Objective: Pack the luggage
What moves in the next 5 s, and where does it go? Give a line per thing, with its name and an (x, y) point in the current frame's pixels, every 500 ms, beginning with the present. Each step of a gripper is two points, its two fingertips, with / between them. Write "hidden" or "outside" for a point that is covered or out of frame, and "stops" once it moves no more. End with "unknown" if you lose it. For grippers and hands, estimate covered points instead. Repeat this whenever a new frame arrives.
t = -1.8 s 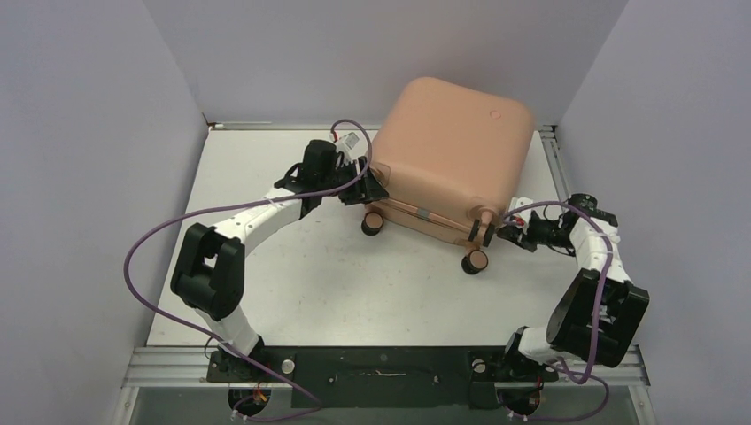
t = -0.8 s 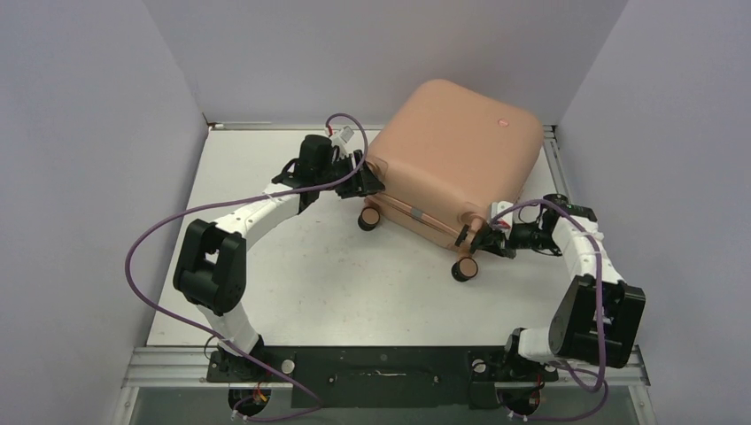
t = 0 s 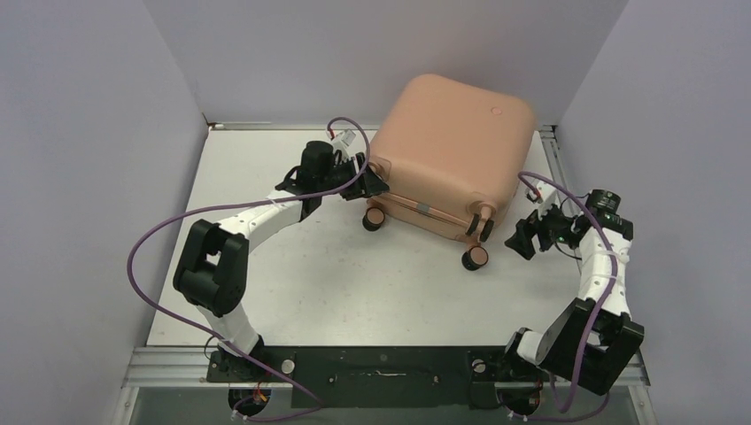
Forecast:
pink wheeled suitcase: (449, 161) (447, 162) (423, 160) (399, 155) (402, 155) stops
robot's left gripper: (377, 191)/(387, 188) (374, 193)/(384, 191) (362, 205)/(372, 203) (363, 215)/(373, 210) (370, 217)/(380, 212) (381, 228)/(394, 231) (369, 216)/(377, 230) (356, 181)/(366, 198) (338, 161)/(350, 176) (337, 160)/(350, 174) (339, 166)/(351, 179)
robot's right gripper: (507, 240)/(523, 223) (515, 206)/(539, 198) (498, 162)/(522, 155) (468, 137)/(489, 129) (469, 141)/(491, 133) (490, 199)/(513, 179) (493, 246)/(512, 225) (489, 226)/(513, 211) (478, 212)/(502, 200) (478, 201)/(499, 193) (480, 201)/(489, 198)

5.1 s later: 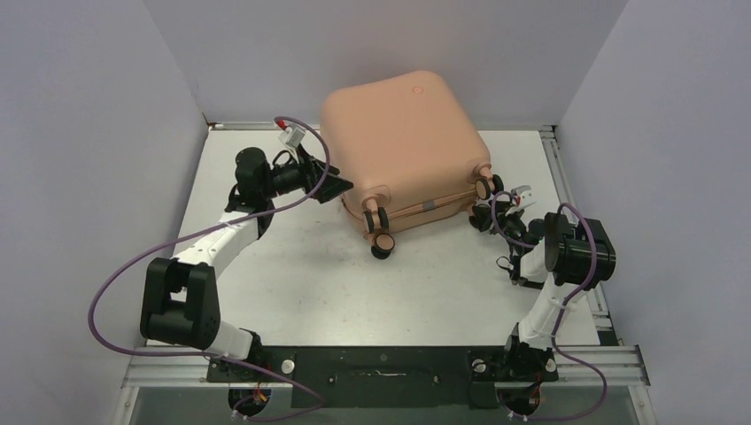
robot's left gripper: (339, 171)/(351, 183) (338, 181)/(351, 194) (338, 190)/(351, 203) (340, 201)/(355, 211) (344, 200)/(360, 206) stops
robot's right gripper: (477, 204)/(490, 199) (479, 195)/(493, 191) (482, 192)/(492, 188) (477, 197)/(478, 197) (478, 204)/(479, 204) (471, 201)/(478, 196) (488, 192)/(504, 183) (481, 193)/(497, 183) (478, 192)/(493, 181) (478, 190)/(482, 186) (480, 189)/(480, 189)

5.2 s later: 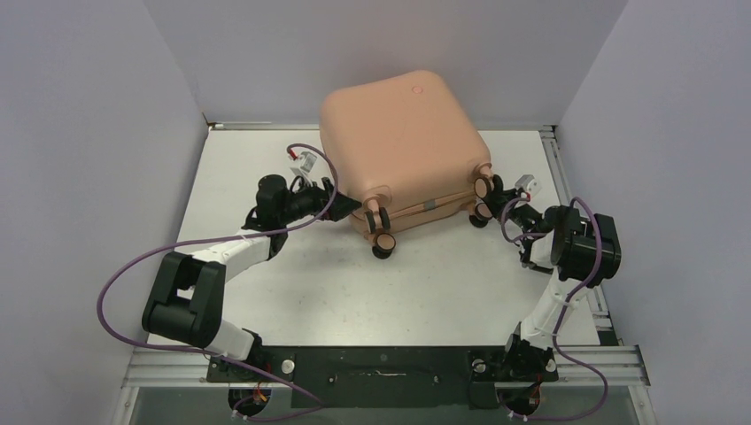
pink wheeled suitcase: (406, 155) (406, 155) (406, 155) (405, 154) (405, 152) (420, 154) (439, 156) (441, 157) (441, 158) (442, 163) (445, 174)
robot's left gripper: (344, 199)/(360, 203) (347, 206)/(362, 208) (346, 205)/(361, 207) (346, 205)/(361, 207) (349, 203)/(364, 205) (378, 211)/(390, 214) (433, 242)/(442, 247) (372, 150)/(388, 159) (344, 106)/(361, 109) (353, 111)/(362, 110) (361, 120)/(369, 119)
robot's right gripper: (481, 191)/(481, 191) (478, 194)/(478, 194) (475, 194)/(476, 194) (461, 202)/(461, 202) (428, 205)/(428, 205) (437, 207)/(437, 207) (481, 203)/(481, 203) (486, 207)/(486, 207) (485, 211)/(485, 211) (478, 222)/(478, 222) (471, 234)/(471, 234)

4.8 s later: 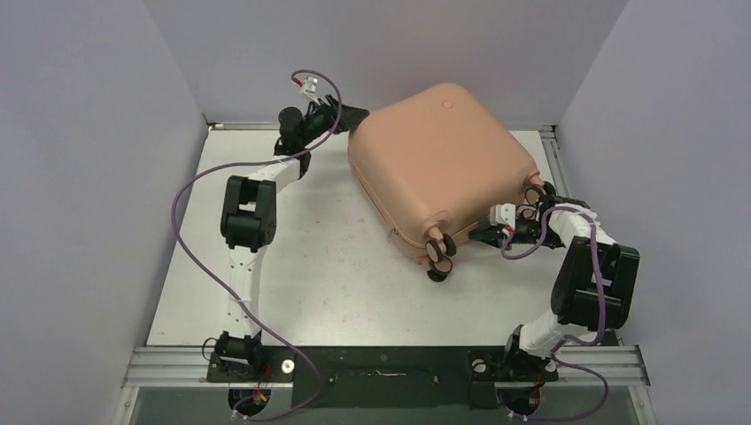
pink wheeled suitcase: (445, 174) (445, 175) (435, 174) (400, 163) (396, 166) (393, 167) (398, 166) (401, 166) (407, 168) (411, 171) (417, 177)
robot's left gripper: (359, 115)/(368, 114) (356, 132)/(365, 131) (347, 161)/(357, 162) (309, 163)/(324, 164) (351, 177)/(362, 197) (384, 208)/(386, 239) (414, 193)/(418, 223) (424, 192)/(432, 220) (438, 195)/(448, 218) (452, 198)/(462, 219) (473, 207)/(478, 217)
robot's right gripper: (469, 236)/(469, 235) (481, 230)/(481, 230) (495, 215)/(496, 214) (464, 186)/(464, 186) (457, 206)/(458, 206) (461, 207)/(461, 207) (462, 219)/(462, 219) (468, 223)/(467, 223) (476, 226)/(476, 225) (479, 230)/(479, 230) (476, 240)/(476, 240)

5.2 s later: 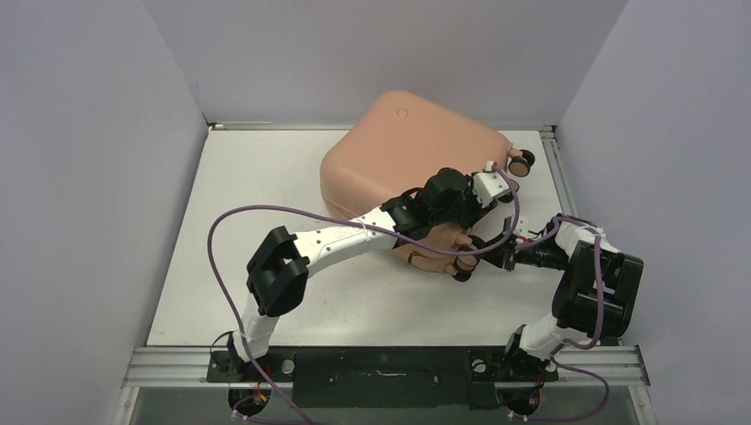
robot's left gripper: (480, 202)/(485, 209) (435, 182)/(443, 207) (437, 206)/(438, 243) (455, 203)/(459, 239) (473, 198)/(481, 234) (486, 188)/(497, 222) (489, 180)/(504, 213) stops
robot's right gripper: (472, 251)/(472, 251) (473, 251)/(473, 251) (479, 250)/(480, 250) (487, 247)/(487, 246) (494, 242)/(494, 242) (497, 248)/(497, 248) (505, 254)/(512, 241) (500, 239)/(506, 224) (497, 229)/(502, 215) (498, 223)/(498, 220) (499, 221)/(499, 220)

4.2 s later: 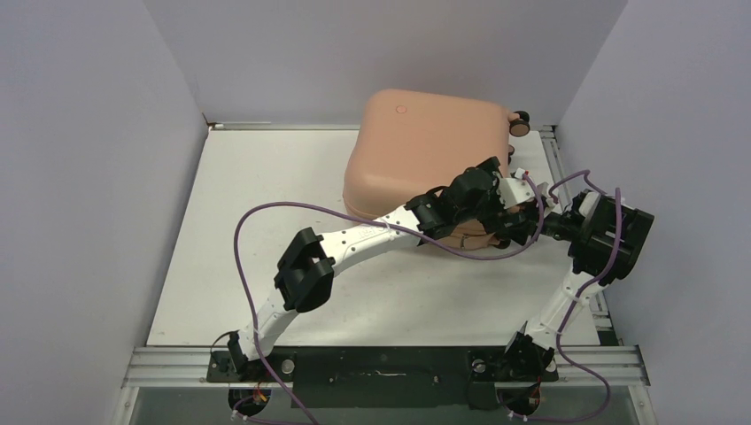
pink wheeled suitcase: (429, 169) (429, 170) (428, 171) (426, 171) (424, 171) (424, 171) (424, 171) (424, 171) (416, 171) (393, 171) (382, 172)
robot's left gripper: (488, 179)/(504, 212) (488, 179)/(504, 212) (491, 181)/(508, 213) (496, 181)/(514, 212) (495, 173)/(513, 202) (405, 147)/(429, 171) (298, 133)/(328, 143) (309, 154)/(336, 164) (310, 154)/(337, 162) (284, 165)/(314, 173) (259, 152)/(292, 159)
robot's right gripper: (496, 227)/(499, 217) (500, 219)/(500, 218) (493, 233)/(493, 232) (490, 245)/(491, 244) (479, 252)/(479, 251) (492, 266)/(500, 242) (506, 247)/(515, 231) (529, 202)/(552, 195) (501, 173)/(521, 170) (467, 150)/(486, 144) (477, 162)/(502, 149)

